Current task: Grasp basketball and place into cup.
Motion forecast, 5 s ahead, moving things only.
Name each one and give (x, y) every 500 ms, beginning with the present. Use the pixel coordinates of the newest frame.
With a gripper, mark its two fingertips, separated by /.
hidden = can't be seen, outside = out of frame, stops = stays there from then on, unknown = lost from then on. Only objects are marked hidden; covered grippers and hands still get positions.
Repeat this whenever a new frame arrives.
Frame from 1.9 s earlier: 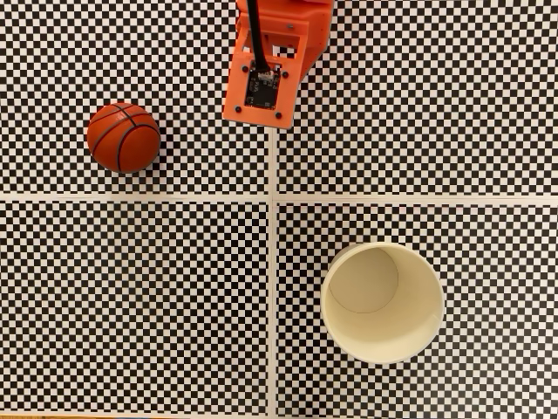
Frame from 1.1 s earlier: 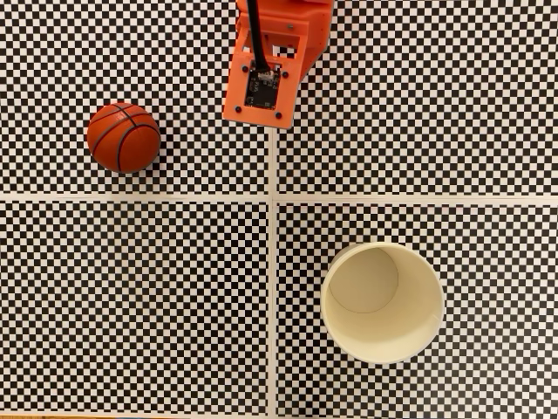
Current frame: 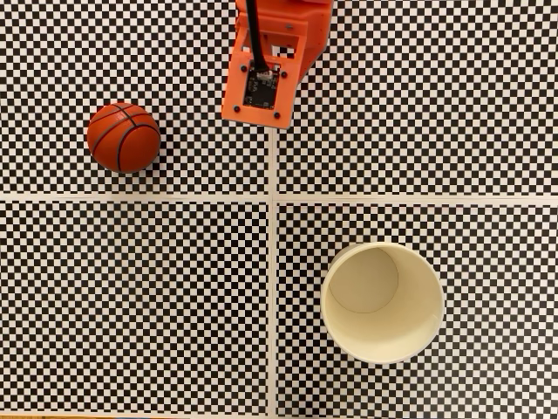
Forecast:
orange robot gripper: (262, 99)/(278, 100) (260, 102)/(277, 104) (196, 118)/(231, 126) (87, 117)/(165, 139) (39, 101)/(154, 139) (8, 82)/(157, 137) (28, 91)/(156, 145) (47, 101)/(153, 151) (66, 113)/(153, 153) (86, 120)/(156, 152) (96, 124)/(159, 152)

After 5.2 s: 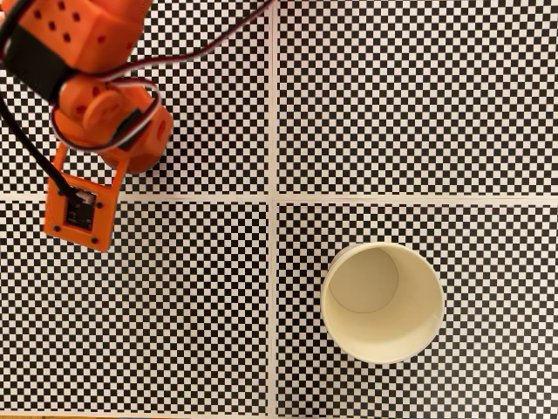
small orange basketball: (129, 138) (141, 146) (272, 120) (327, 167) (363, 233) (399, 299) (391, 324) (391, 333) (386, 328) (376, 308) (370, 296)
orange robot gripper: (98, 125)/(160, 152) (106, 135)/(175, 155) (227, 134)/(314, 131) (280, 179)/(369, 172) (316, 236)/(404, 229) (352, 293)/(438, 285) (348, 314)/(428, 307) (349, 321)/(427, 316) (341, 322)/(427, 318) (325, 319)/(430, 318) (301, 277)/(415, 279)

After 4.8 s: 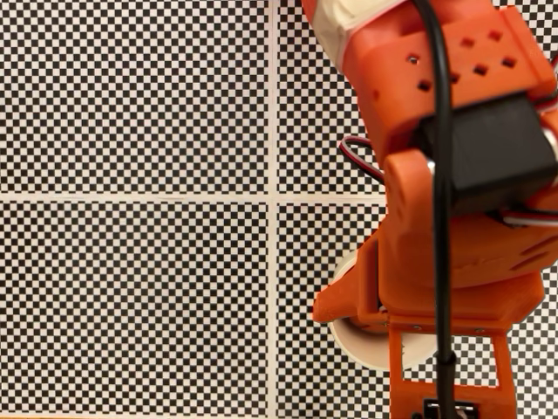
orange robot gripper: (316, 318)/(432, 319) (279, 217)/(389, 219) (243, 116)/(345, 118) (213, 47)/(308, 51) (208, 105)/(297, 111) (227, 153)/(290, 158) (262, 169)/(290, 171) (270, 153)/(292, 154) (273, 115)/(291, 116) (274, 98)/(290, 99) (274, 98)/(290, 99)

